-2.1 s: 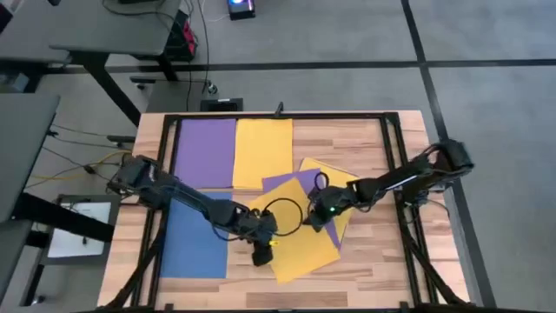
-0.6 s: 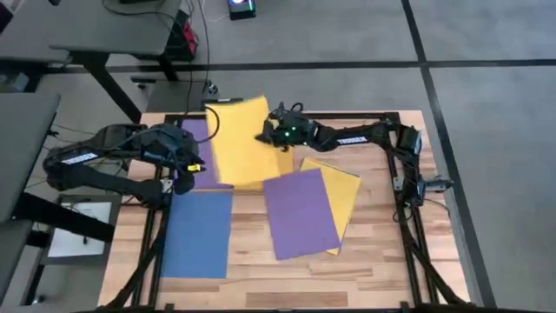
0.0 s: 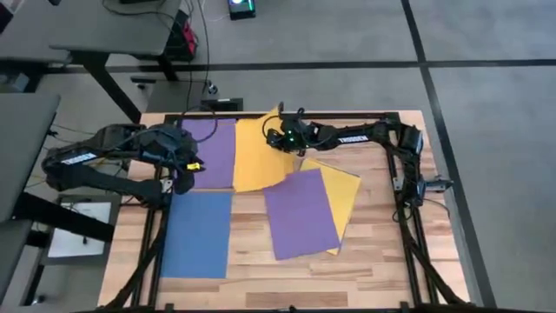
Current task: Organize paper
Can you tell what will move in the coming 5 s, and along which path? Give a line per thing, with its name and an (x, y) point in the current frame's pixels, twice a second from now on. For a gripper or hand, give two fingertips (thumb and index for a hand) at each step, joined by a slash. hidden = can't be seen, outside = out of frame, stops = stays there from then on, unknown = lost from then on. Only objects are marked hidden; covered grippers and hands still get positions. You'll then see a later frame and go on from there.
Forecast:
purple paper sheet: (301, 214) (301, 214) (301, 214) (301, 214) (301, 214) (301, 214) (301, 214) (301, 214) (301, 219) (300, 226) (299, 233)
yellow paper sheet: (321, 205) (321, 205) (321, 205) (321, 205) (321, 205) (321, 205) (321, 205) (321, 205) (318, 210) (316, 216) (313, 222)
left gripper: (203, 169)/(205, 163) (203, 169)/(205, 163) (203, 169)/(205, 163) (203, 169)/(205, 163) (203, 169)/(205, 163) (203, 169)/(205, 163) (203, 169)/(205, 163) (212, 175)/(213, 169) (233, 193)/(234, 187) (257, 214)/(259, 208) (282, 235)/(284, 230)
right gripper: (268, 143)/(269, 141) (270, 143)/(271, 140) (270, 143)/(271, 141) (270, 145)/(271, 143) (275, 148)/(275, 142) (280, 150)/(278, 142) (292, 184)/(289, 176) (300, 225)/(296, 218) (307, 232)/(304, 225) (316, 230)/(313, 224) (324, 229)/(321, 223)

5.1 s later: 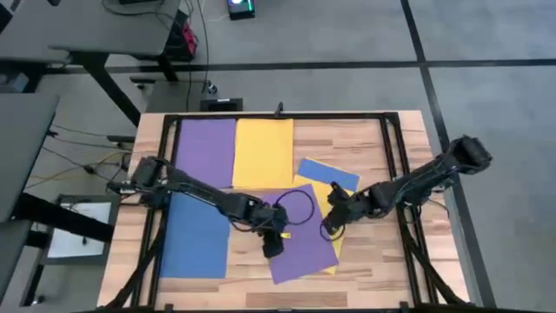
purple paper sheet: (299, 234) (299, 235) (299, 236) (300, 234) (291, 226) (258, 187) (225, 147) (207, 137) (207, 150) stops
left gripper: (287, 239)/(289, 234) (288, 241)/(290, 236) (289, 243)/(291, 237) (289, 243)/(291, 237) (280, 237)/(282, 231) (240, 206)/(241, 200) (199, 176)/(200, 169) (182, 163)/(182, 156) stops
right gripper: (326, 229)/(323, 223) (319, 229)/(319, 224) (312, 229)/(314, 225) (308, 230)/(310, 226) (302, 223)/(303, 220) (261, 184)/(262, 182) (220, 145)/(221, 143) (205, 131)/(206, 128) (216, 144)/(217, 142) stops

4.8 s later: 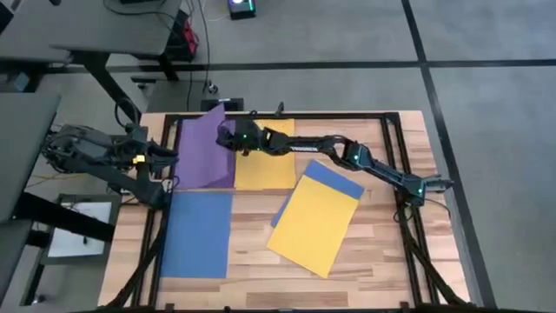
right gripper: (216, 142)/(217, 139) (217, 143)/(218, 141) (216, 145)/(217, 143) (215, 147)/(216, 144) (215, 147)/(216, 144) (212, 151)/(213, 148) (219, 147)/(219, 141) (223, 145)/(222, 137) (231, 146)/(230, 138) (233, 174)/(231, 168) (234, 190)/(230, 184)

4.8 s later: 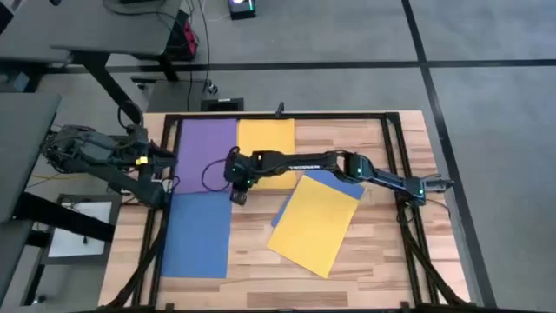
yellow paper sheet: (314, 226) (314, 226) (314, 226) (314, 226) (314, 226) (314, 226) (314, 226) (314, 226) (314, 226) (312, 230) (307, 236)
blue paper sheet: (318, 206) (318, 206) (318, 206) (318, 206) (318, 206) (318, 206) (318, 206) (318, 206) (318, 206) (314, 211) (310, 217)
yellow paper sheet: (319, 206) (319, 206) (319, 206) (319, 206) (319, 206) (319, 206) (319, 206) (319, 206) (319, 206) (316, 210) (312, 215)
left gripper: (177, 163)/(177, 156) (177, 163)/(177, 156) (177, 163)/(177, 156) (177, 163)/(177, 156) (177, 163)/(177, 156) (188, 166)/(187, 159) (198, 169)/(197, 162) (240, 184)/(240, 178) (288, 206)/(289, 201) (301, 216)/(303, 210) (303, 219)/(305, 214)
right gripper: (235, 191)/(231, 185) (233, 189)/(229, 183) (235, 191)/(232, 185) (234, 190)/(230, 184) (233, 183)/(229, 177) (261, 177)/(258, 170) (289, 170)/(286, 163) (320, 188)/(317, 182) (337, 197)/(334, 191) (340, 205)/(337, 199) (339, 211)/(336, 205)

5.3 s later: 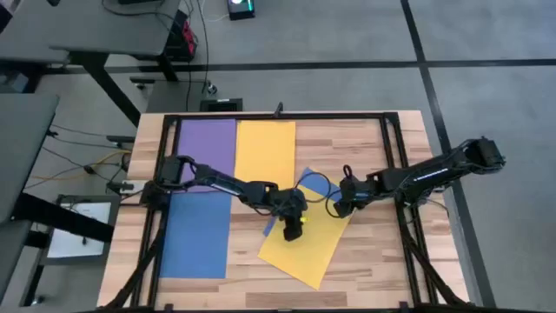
yellow paper sheet: (306, 236) (306, 233) (305, 231) (302, 230) (301, 229) (300, 228) (298, 226) (295, 223) (290, 212) (276, 192) (269, 177)
left gripper: (301, 223)/(304, 218) (303, 222)/(305, 217) (303, 221)/(306, 215) (304, 220)/(307, 215) (304, 219)/(307, 214) (304, 219)/(307, 214) (303, 218)/(306, 213) (296, 211)/(299, 206) (266, 186)/(267, 181) (229, 158)/(231, 152) (225, 150)/(226, 144)
right gripper: (339, 213)/(336, 207) (339, 212)/(336, 206) (338, 215)/(335, 209) (335, 222)/(333, 216) (335, 224)/(334, 219) (332, 224)/(332, 219) (328, 223)/(327, 218) (330, 220)/(330, 217) (319, 198)/(320, 196) (297, 164)/(299, 161) (289, 150)/(290, 147)

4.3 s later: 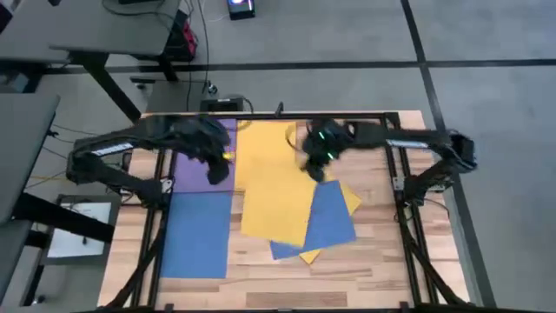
yellow paper sheet: (279, 197) (272, 183) (265, 168) (260, 156) stops
left gripper: (231, 162)/(233, 156) (226, 153)/(228, 148) (222, 145)/(224, 139) (218, 138)/(220, 133) (218, 138)/(220, 133) (219, 138)/(220, 132) (219, 138)/(220, 132) (218, 138)/(220, 133) (217, 139)/(219, 134) stops
right gripper: (301, 170)/(302, 167) (292, 155)/(294, 153) (284, 141)/(285, 138) (277, 129)/(278, 127) (277, 127)/(278, 124) (277, 125)/(277, 122) (277, 123)/(277, 120) (278, 121)/(277, 117) (279, 119)/(277, 114) (283, 123)/(281, 117) (288, 128)/(285, 122)
human hand: outside outside outside (323, 299)/(339, 301) (319, 292)/(339, 292) (316, 286)/(338, 283) (319, 286)/(340, 282) (331, 296)/(348, 293) (343, 306)/(356, 303) outside outside

